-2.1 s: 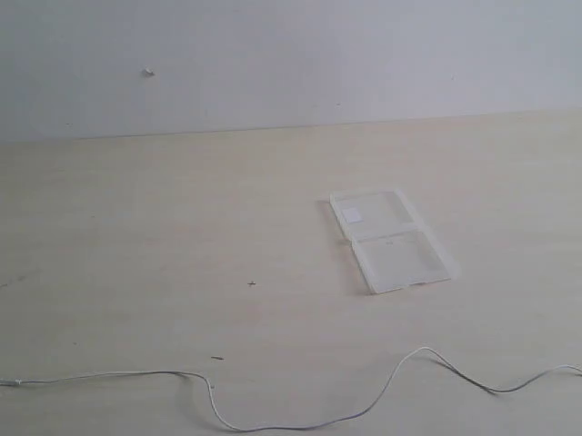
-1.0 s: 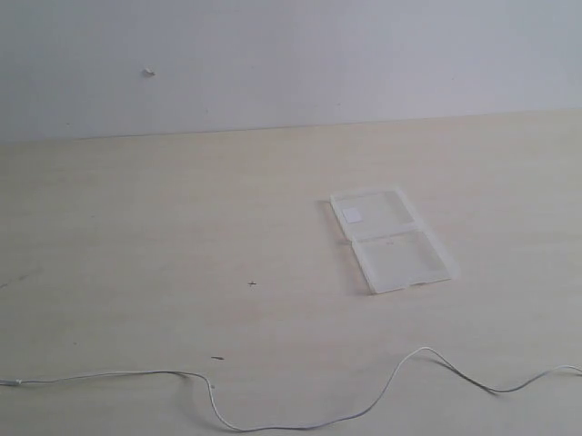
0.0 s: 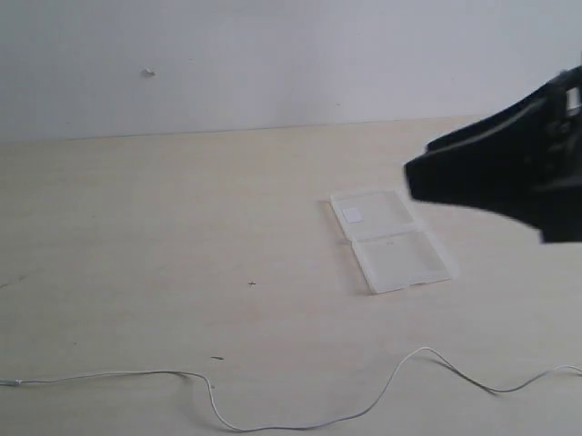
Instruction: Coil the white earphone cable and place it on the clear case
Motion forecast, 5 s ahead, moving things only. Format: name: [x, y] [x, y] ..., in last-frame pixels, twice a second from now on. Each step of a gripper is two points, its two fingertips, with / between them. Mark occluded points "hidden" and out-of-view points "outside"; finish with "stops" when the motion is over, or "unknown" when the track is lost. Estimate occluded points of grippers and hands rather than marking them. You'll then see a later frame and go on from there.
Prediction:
white earphone cable: [273, 395] [273, 395] [273, 395] [273, 395] [273, 395] [273, 395] [273, 395] [272, 386] [252, 348] [204, 269] [185, 215]
robot's right gripper: [396, 190]/[418, 168] [243, 372]/[261, 332] [165, 392]/[197, 361] [182, 406]/[215, 379] [189, 425]/[222, 399] [191, 422]/[219, 400] [188, 422]/[217, 401] [204, 413]/[205, 412] [182, 294]/[183, 293] [130, 83]/[132, 82] outside

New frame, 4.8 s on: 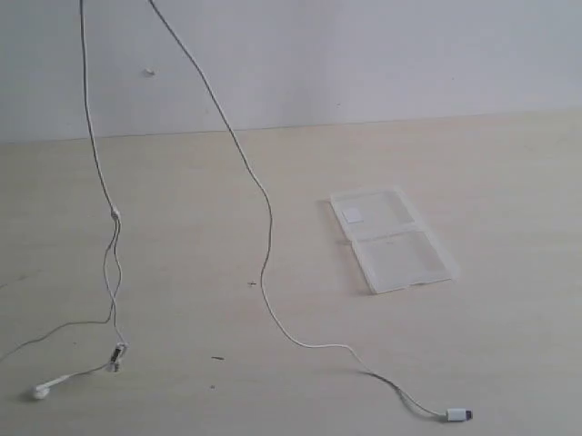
white earphone cable: [175, 223] [201, 203] [246, 186] [214, 177] [212, 182] [210, 179] [227, 174] [240, 172] [217, 174] [239, 169] [236, 178]
robot's left gripper: outside outside outside outside outside outside outside outside outside outside [18, 87]/[19, 87]

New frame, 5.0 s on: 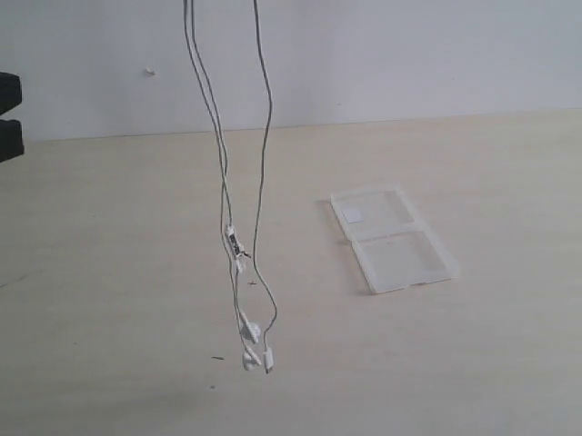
white earphone cable: [236, 178] [215, 173] [231, 177] [231, 176] [221, 175] [209, 180] [205, 182] [222, 178] [209, 185] [192, 185] [206, 181]
robot's left gripper: [18, 87]/[19, 87] [3, 95]/[65, 113] [2, 74]/[50, 64] [78, 60]/[112, 58] [91, 36]/[133, 54] [148, 22]/[191, 55] [196, 19]/[231, 57] [229, 53]/[256, 99] [244, 17]/[262, 54] [259, 46]/[265, 58] [257, 48]/[261, 55]

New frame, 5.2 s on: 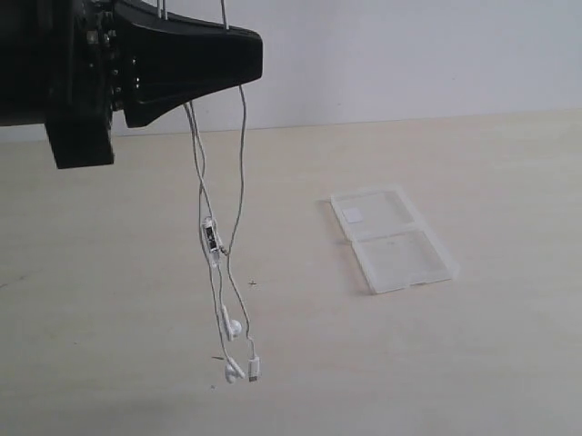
white earphone cable: [212, 180] [202, 171] [192, 162] [182, 153] [145, 144] [109, 138] [105, 136] [73, 124] [86, 149] [84, 162] [61, 171]
robot's left gripper: [256, 51]/[257, 52] [226, 28]/[227, 29] [200, 24]/[201, 25] [187, 22]/[189, 23] outside outside outside outside outside [45, 19]/[46, 21] outside/[18, 2]
robot's right gripper: outside outside outside outside outside outside outside outside [325, 155]/[382, 114] [194, 53]/[258, 30] [118, 94]/[179, 68]

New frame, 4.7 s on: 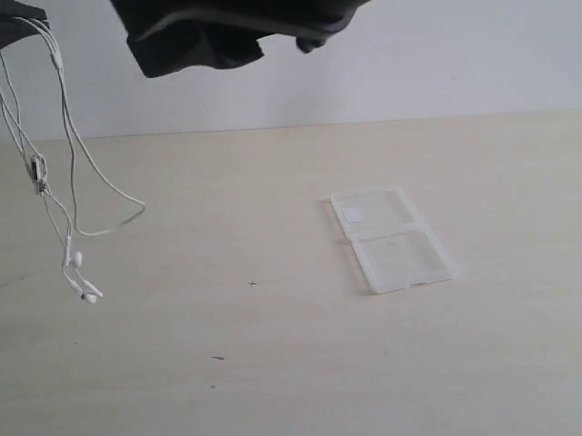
white earphone cable: [60, 162] [62, 178] [37, 186] [23, 202] [27, 214] [28, 216] [20, 217] [12, 216] [29, 205] [72, 178] [112, 163]
robot's left gripper: [34, 15]/[35, 18] [21, 16]/[21, 18] [10, 28]/[9, 30] outside outside outside outside outside outside [32, 0]/[31, 2] outside
robot's right gripper: [135, 61]/[201, 41] [99, 79]/[162, 54] [81, 87]/[141, 61] [80, 113]/[139, 94] [62, 171]/[139, 141] [7, 157]/[89, 123] outside/[21, 148] outside outside [1, 156]/[68, 122] [74, 149]/[131, 121]

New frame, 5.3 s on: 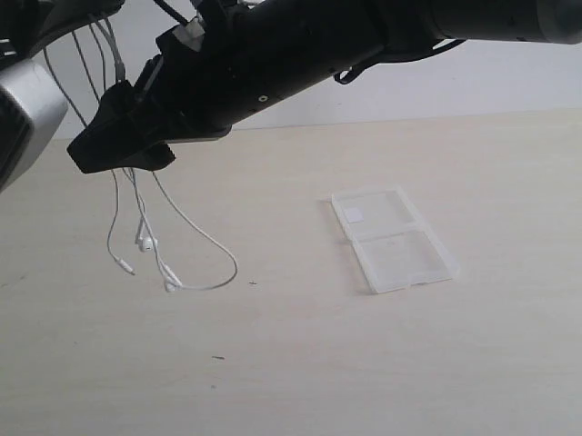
white earphone cable: [130, 163] [128, 154] [121, 156] [116, 142] [120, 141] [124, 145] [121, 145] [122, 133] [125, 134] [137, 129] [139, 124]
robot's right gripper: [75, 160]/[131, 130] [72, 175]/[127, 148] [60, 166]/[117, 145] [67, 176]/[119, 157] [71, 195]/[120, 174] [72, 182]/[121, 162] [73, 179]/[128, 160] [65, 155]/[124, 138] [80, 146]/[120, 134] [109, 144]/[112, 143] [122, 143]/[124, 143]

